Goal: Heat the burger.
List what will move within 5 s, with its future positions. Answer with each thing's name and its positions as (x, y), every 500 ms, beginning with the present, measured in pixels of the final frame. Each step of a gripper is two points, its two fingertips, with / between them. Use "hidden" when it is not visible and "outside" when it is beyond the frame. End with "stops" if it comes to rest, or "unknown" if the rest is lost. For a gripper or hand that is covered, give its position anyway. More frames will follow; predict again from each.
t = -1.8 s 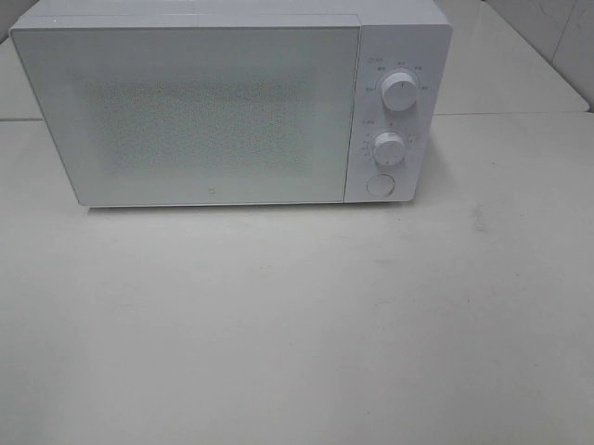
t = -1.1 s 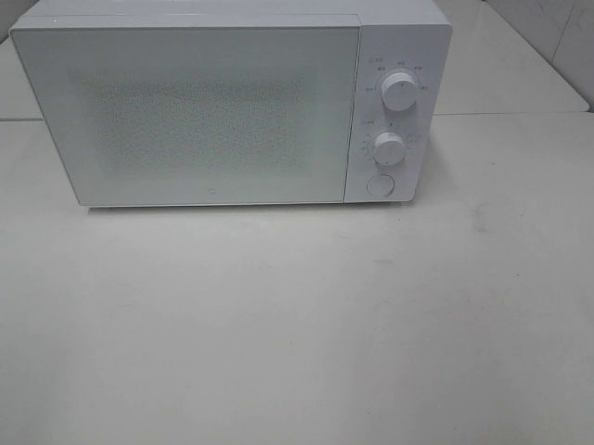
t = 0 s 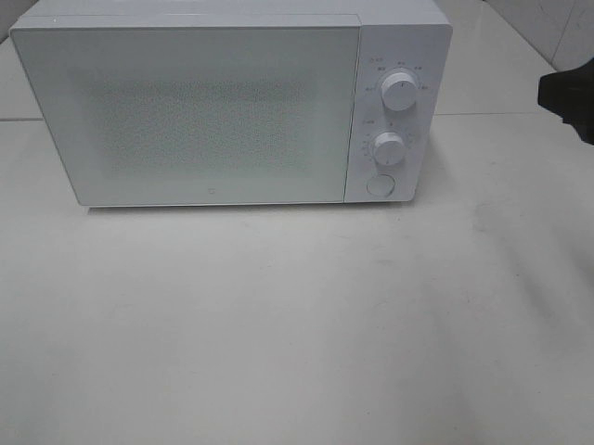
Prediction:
black robot gripper: (566, 79)/(592, 79) (527, 61)/(589, 63) (510, 105)/(589, 107) (471, 127)/(550, 126) (427, 170)/(508, 167) (404, 180)/(485, 177) (406, 174)/(471, 188) (416, 174)/(447, 209) (418, 192)/(420, 220) (410, 204)/(412, 210) (393, 197)/(395, 203)

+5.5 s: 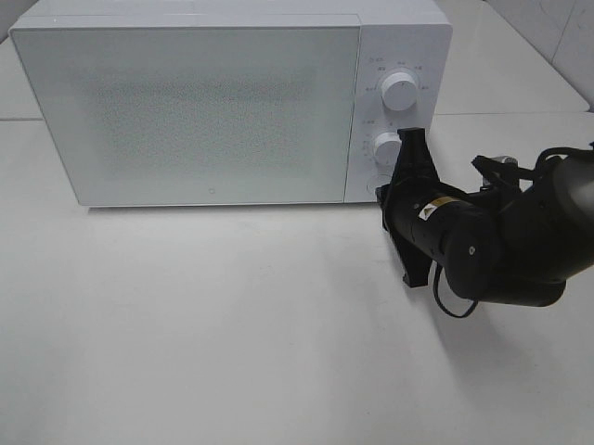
white microwave door: (198, 114) (198, 114) (198, 114) (198, 114) (198, 114) (198, 114) (198, 114) (195, 120) (171, 165) (122, 203) (114, 210)
black robot gripper: (378, 190)/(380, 196) (377, 180)/(379, 185) stops

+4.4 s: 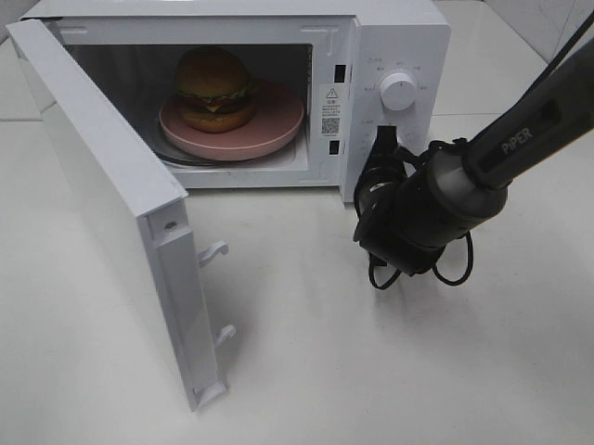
white microwave door: (123, 202) (115, 209) stops
black robot gripper: (376, 179)/(378, 184) (376, 179)/(378, 184) (384, 186)/(386, 192) (391, 201)/(393, 207) (372, 213)/(376, 218) (342, 240)/(346, 246) (375, 258)/(381, 263) (389, 225)/(395, 238) (421, 200)/(416, 238) (370, 187)/(363, 222) (312, 172)/(305, 202)

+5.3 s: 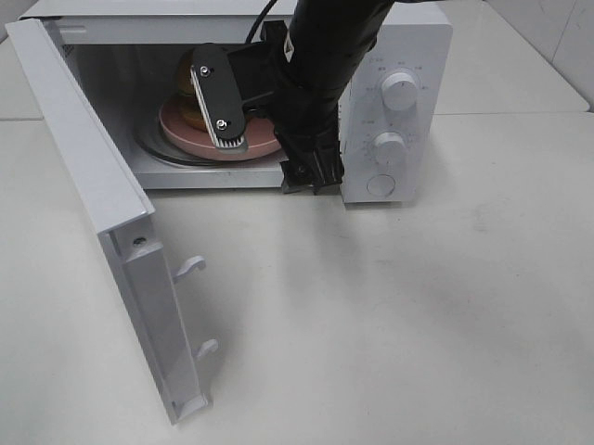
pink plate: (232, 121) (232, 121) (232, 121) (232, 121) (225, 124) (221, 129) (222, 134) (221, 141) (226, 156) (256, 171) (307, 197)
burger: (215, 90) (215, 90) (215, 90) (215, 90) (204, 93) (195, 101) (192, 108) (189, 110) (190, 131) (218, 142) (260, 163)
black robot gripper: (290, 161)/(283, 190) (258, 154)/(251, 184) (234, 152)/(230, 186) (227, 141)/(223, 173) (228, 148)/(227, 167) (232, 161)/(231, 170) (242, 167)/(239, 177) (260, 173)/(256, 183) (278, 190)/(276, 200) (311, 212)/(311, 224) (361, 252)/(365, 266)

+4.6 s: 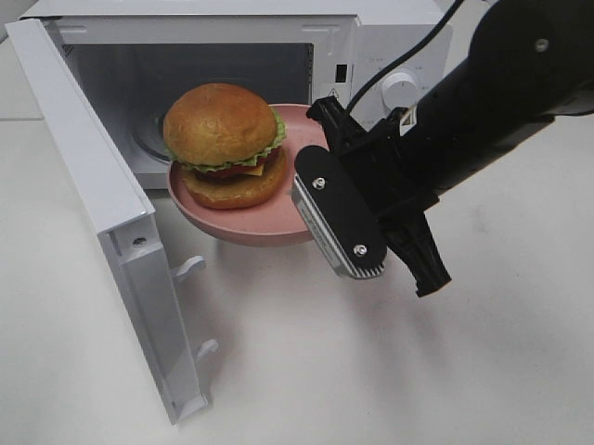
pink plate: (263, 175) (318, 203) (373, 231) (462, 233) (559, 218) hidden hidden hidden hidden hidden hidden
burger: (225, 146) (269, 168) (314, 190) (400, 182) (506, 161) hidden hidden hidden hidden hidden hidden
black robot gripper: (317, 218)/(318, 230) (372, 260)/(377, 275) (426, 303)/(435, 320) (518, 319)/(529, 340) outside outside outside outside (571, 320)/(568, 337) (568, 315)/(558, 333) (565, 309)/(545, 329)

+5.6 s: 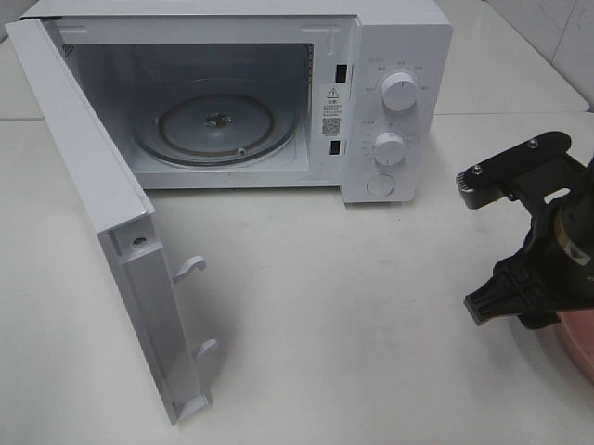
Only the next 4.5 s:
black robot gripper: (561, 301)/(529, 324) (589, 306)/(559, 320) outside outside outside outside outside outside outside outside

